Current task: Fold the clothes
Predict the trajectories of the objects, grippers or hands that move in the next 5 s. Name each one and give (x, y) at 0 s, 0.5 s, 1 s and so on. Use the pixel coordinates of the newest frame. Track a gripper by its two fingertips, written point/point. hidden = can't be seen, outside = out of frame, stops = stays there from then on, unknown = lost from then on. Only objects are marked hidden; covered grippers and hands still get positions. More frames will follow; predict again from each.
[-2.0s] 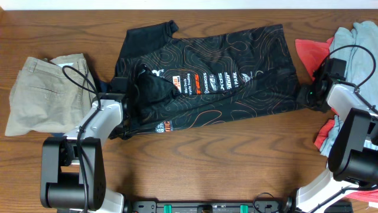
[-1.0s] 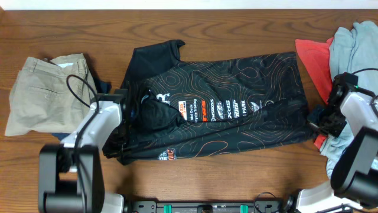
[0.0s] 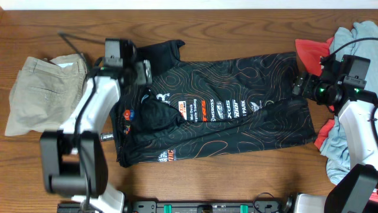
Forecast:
robot's left gripper: (125, 75)/(148, 72) (127, 59)/(148, 58) (134, 61)/(144, 61) (143, 63)/(143, 63) (142, 69)/(143, 69) (142, 74)/(143, 74) stops
robot's right gripper: (292, 80)/(313, 88) (290, 80)/(313, 88) (295, 73)/(316, 80) (290, 63)/(308, 67) (281, 59)/(296, 61) (285, 53)/(300, 56) (289, 57)/(297, 58) (293, 60)/(293, 60) (303, 56)/(303, 56) (294, 52)/(306, 56) (287, 54)/(296, 56)

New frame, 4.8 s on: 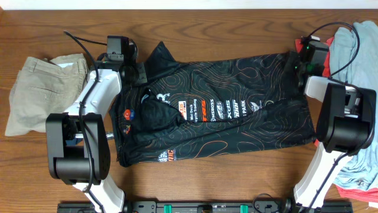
black patterned jersey: (211, 107) (211, 107) (211, 107) (210, 112) (210, 117) (212, 124) (214, 129) stops
robot's left gripper: (140, 75)/(141, 75) (140, 75)/(141, 75) (140, 75)/(141, 75) (141, 80)/(141, 80) (140, 86)/(140, 86) (136, 110)/(137, 110) (130, 126)/(131, 125) (129, 140)/(132, 138) (128, 131)/(135, 128) (130, 125)/(137, 122) (134, 135)/(140, 132)
robot's right gripper: (288, 53)/(300, 56) (288, 55)/(296, 57) (293, 56)/(293, 56) (300, 63)/(300, 63) (307, 80)/(307, 80) (316, 101)/(316, 101) (319, 112)/(319, 112) (318, 113)/(319, 113) (309, 107)/(321, 112) (306, 105)/(322, 107) (302, 107)/(320, 108)

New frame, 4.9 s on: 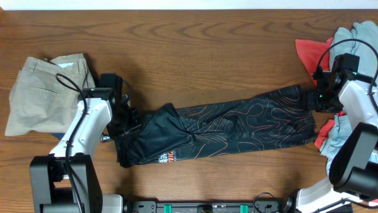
black patterned jersey: (216, 130) (216, 130) (216, 120) (217, 116) (220, 112) stops
robot's left gripper: (134, 133)/(140, 130) (135, 141)/(142, 138) (137, 118)/(143, 115) (133, 108)/(140, 105) (132, 100)/(139, 97) (156, 84)/(169, 83) (163, 92)/(174, 92) (167, 93)/(172, 93) (174, 100)/(175, 100) (165, 104)/(166, 104) (155, 101)/(163, 102)
robot's right gripper: (303, 106)/(321, 107) (299, 112)/(306, 113) (298, 108)/(298, 108) (298, 102)/(298, 102) (308, 106)/(308, 106) stops

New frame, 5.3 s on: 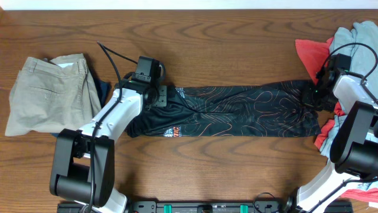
black patterned jersey: (220, 111) (221, 111) (218, 111) (209, 112) (200, 112) (196, 112) stops
robot's left gripper: (154, 97)/(163, 97) (140, 93)/(150, 92) (135, 106)/(145, 104) stops
robot's right gripper: (309, 105)/(309, 105) (310, 104)/(310, 104) (304, 104)/(304, 104) (257, 99)/(257, 99) (228, 103)/(228, 103) (216, 105)/(226, 101) (246, 104)/(258, 102) (241, 118)/(252, 116) (224, 122)/(224, 122) (210, 133)/(213, 132) (227, 114)/(230, 112)

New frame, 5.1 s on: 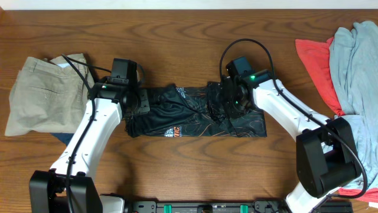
black patterned jersey: (197, 111) (197, 111) (197, 111) (197, 111) (197, 111) (196, 112) (196, 114) (196, 114) (196, 114) (184, 114) (171, 113)
robot's left gripper: (135, 106)/(145, 105) (135, 106)/(145, 105) (134, 107)/(146, 104) (126, 112)/(151, 108) (120, 116)/(142, 111) (135, 113)/(139, 112) (112, 98)/(117, 97) (117, 116)/(134, 112) (126, 117)/(140, 113) (136, 120)/(137, 120) (112, 103)/(112, 103)
robot's right gripper: (230, 113)/(233, 112) (217, 124)/(220, 123) (212, 129)/(216, 126) (231, 106)/(240, 103) (242, 103)/(251, 101) (244, 103)/(254, 101) (258, 99)/(270, 98) (261, 100)/(274, 98) stops

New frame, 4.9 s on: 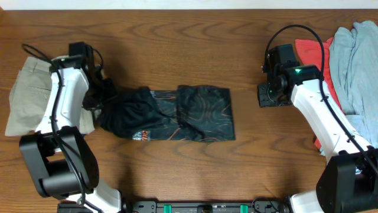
black patterned jersey: (168, 114) (182, 113) (194, 114) (201, 114) (203, 115) (204, 115) (205, 116) (206, 116) (206, 116) (207, 117) (210, 117)
robot's left gripper: (110, 104)/(111, 103) (159, 99)/(159, 99) (205, 97)/(205, 97) (208, 100)/(209, 100) (201, 104)/(202, 104) (198, 97)/(199, 97) (213, 106)/(214, 106) (227, 107)/(234, 108) (182, 99)/(190, 99) (169, 97)/(178, 96) (181, 106)/(190, 105)
robot's right gripper: (262, 99)/(275, 98) (262, 100)/(275, 99) (260, 100)/(274, 99) (257, 104)/(266, 104) (244, 115)/(250, 115) (239, 116)/(245, 115) (238, 116)/(245, 115) (237, 116)/(247, 115) (246, 98)/(256, 97) (226, 103)/(231, 102) (245, 113)/(245, 113)

